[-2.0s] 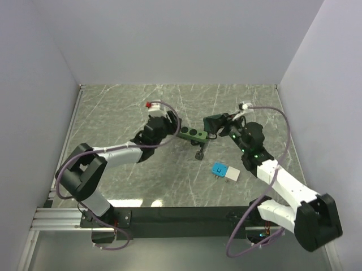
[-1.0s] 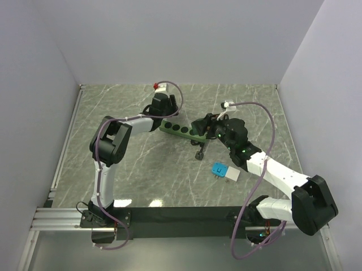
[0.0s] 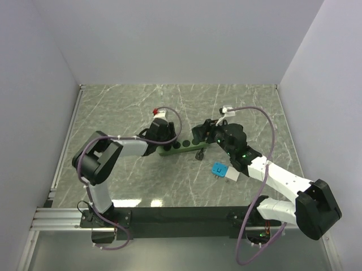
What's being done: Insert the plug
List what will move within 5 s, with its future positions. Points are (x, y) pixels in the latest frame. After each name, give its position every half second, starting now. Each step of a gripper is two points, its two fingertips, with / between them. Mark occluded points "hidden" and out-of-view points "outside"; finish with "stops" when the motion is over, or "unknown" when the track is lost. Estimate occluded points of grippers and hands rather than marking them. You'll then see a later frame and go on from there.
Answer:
green power strip: (183, 145) (186, 150) (187, 152) stops
dark green cube plug: (199, 133) (202, 139) (203, 142) (202, 143) (202, 144) (203, 144) (202, 145) (200, 144) stops
robot's left gripper: (166, 138)/(176, 137) (161, 146)/(172, 146) (169, 145)/(180, 148) (173, 147)/(183, 152) (175, 149)/(184, 155) stops
robot's right gripper: (194, 128)/(206, 126) (196, 137)/(208, 135) (196, 138)/(209, 137) (194, 140)/(206, 138) stops

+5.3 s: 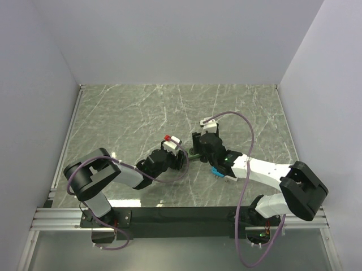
robot's left gripper: (176, 150)/(186, 156) (177, 150)/(186, 156) (177, 149)/(187, 154) (177, 148)/(187, 153) (177, 147)/(186, 153) (175, 146)/(185, 151) (174, 145)/(184, 150) (174, 144)/(184, 149) (173, 144)/(183, 148) stops
robot's right gripper: (195, 142)/(208, 139) (196, 142)/(209, 141) (196, 142)/(209, 142) (196, 142)/(209, 142) (196, 143)/(209, 143) (195, 143)/(207, 143) (193, 144)/(206, 146) (192, 144)/(205, 146) (190, 145)/(203, 148) (189, 147)/(201, 149) (188, 148)/(201, 149)

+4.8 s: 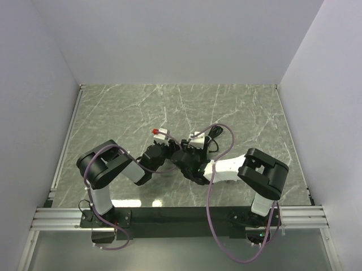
robot's left gripper: (173, 144)/(181, 146) (174, 144)/(182, 146) (175, 144)/(183, 146) (169, 146)/(179, 148) (163, 144)/(174, 145) (162, 145)/(172, 147) (161, 148)/(172, 151) (161, 149)/(171, 151) (161, 150)/(171, 153) (161, 151)/(171, 153) (163, 153)/(173, 156)
robot's right gripper: (189, 148)/(201, 149) (188, 148)/(201, 149) (188, 149)/(200, 148) (186, 157)/(204, 155) (202, 162)/(220, 162) (215, 167)/(235, 173) (225, 164)/(242, 175) (225, 167)/(241, 176) (227, 167)/(239, 173) (227, 168)/(239, 172) (222, 157)/(235, 161)

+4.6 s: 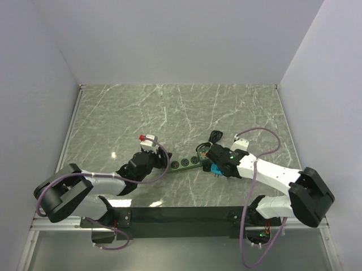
green power strip: (189, 162) (189, 162) (186, 162) (182, 162) stops
dark green cube plug: (205, 154) (205, 154) (201, 154) (197, 155) (197, 155) (197, 155) (197, 155) (197, 155) (197, 155) (197, 155) hidden
white plug adapter: hidden hidden hidden hidden (189, 138) (187, 139) (184, 140) (184, 140) (185, 146) (185, 156) (183, 163)
robot's left gripper: (161, 151)/(171, 153) (166, 154)/(175, 158) (171, 154)/(180, 160) (177, 156)/(186, 161) (183, 147)/(193, 151) (181, 141)/(190, 144) (182, 143)/(188, 144) (182, 143)/(187, 145) (183, 150)/(187, 153) (183, 156)/(185, 160) (182, 165)/(183, 171)
robot's right gripper: (227, 166)/(239, 171) (220, 154)/(232, 158) (207, 142)/(219, 145) (197, 136)/(209, 139) (187, 137)/(198, 138) (182, 137)/(193, 137) (180, 138)/(190, 138) (180, 139)/(191, 138) (186, 133)/(202, 130) (187, 154)/(195, 139) (185, 165)/(187, 153)

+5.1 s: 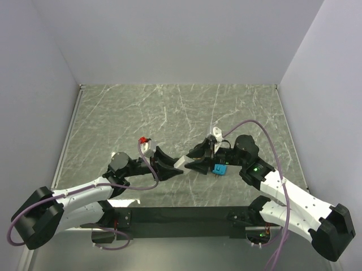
white plug adapter: (183, 164) (183, 165) (186, 156) (191, 147) (181, 154) hidden hidden hidden hidden hidden hidden
robot's left gripper: (182, 165)/(183, 171) (182, 166)/(183, 172) (176, 150)/(183, 164) (157, 145)/(168, 154) (147, 147)/(160, 149) (149, 152)/(163, 154) (153, 155)/(166, 156) (155, 155)/(168, 156) stops
robot's right gripper: (185, 165)/(186, 155) (185, 166)/(185, 159) (188, 154)/(191, 149) (191, 146)/(196, 142) (177, 152)/(183, 149) (176, 152)/(182, 150) (182, 153)/(189, 151) (183, 152)/(190, 151) (178, 155)/(185, 153) (173, 155)/(180, 153) (174, 156)/(181, 154)

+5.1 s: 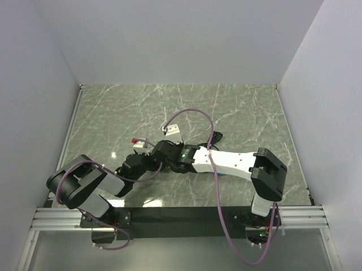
green power strip: (182, 162) (182, 162) (182, 162) (182, 161) (182, 161) (182, 161) (182, 161) (182, 160) (181, 158) (181, 156) (180, 154)
robot's right gripper: (174, 156)/(181, 154) (175, 156)/(182, 154) (175, 155)/(181, 153) (172, 153)/(179, 151) (173, 155)/(180, 154) (173, 158)/(180, 157) (174, 159)/(180, 157) (174, 160)/(180, 159) (172, 159)/(179, 158) (172, 152)/(179, 151) (170, 152)/(186, 149)

